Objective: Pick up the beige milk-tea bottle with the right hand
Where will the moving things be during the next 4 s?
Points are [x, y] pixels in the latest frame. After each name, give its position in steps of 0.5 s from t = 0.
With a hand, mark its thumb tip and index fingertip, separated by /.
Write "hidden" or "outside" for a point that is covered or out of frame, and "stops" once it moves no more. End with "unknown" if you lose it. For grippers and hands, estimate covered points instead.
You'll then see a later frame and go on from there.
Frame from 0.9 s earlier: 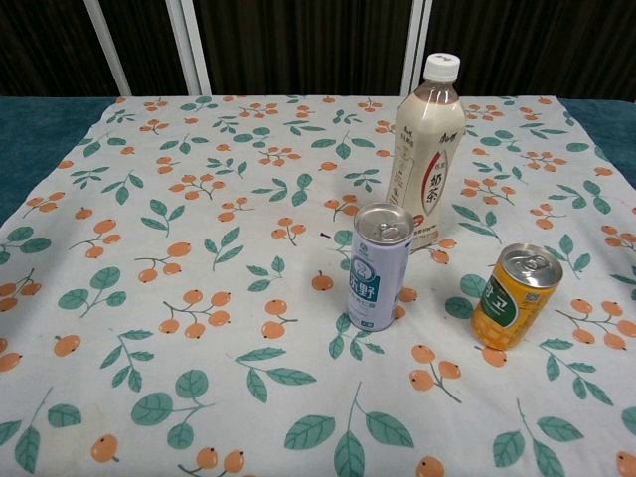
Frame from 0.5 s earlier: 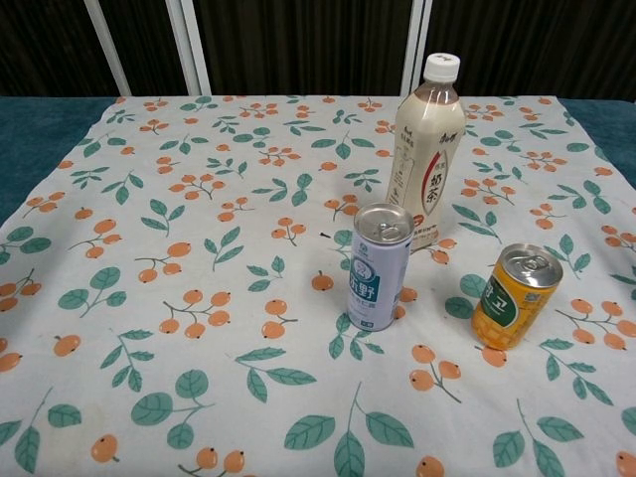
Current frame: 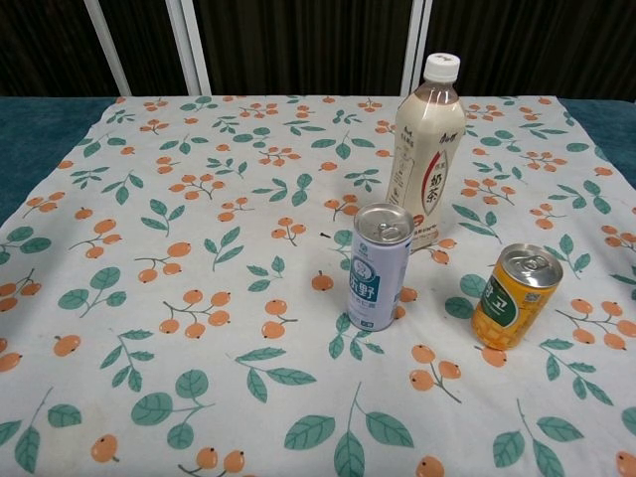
beige milk-tea bottle: [424, 158] [424, 158] [424, 158] [424, 158] [424, 158] [425, 156] [445, 136] [559, 47] [629, 82]
right five-fingered robot hand: outside outside [590, 124]/[599, 51] [484, 189]/[471, 106] [421, 191]/[419, 122] [409, 185]/[401, 135] [428, 166]/[421, 115] [524, 67]/[521, 17] outside

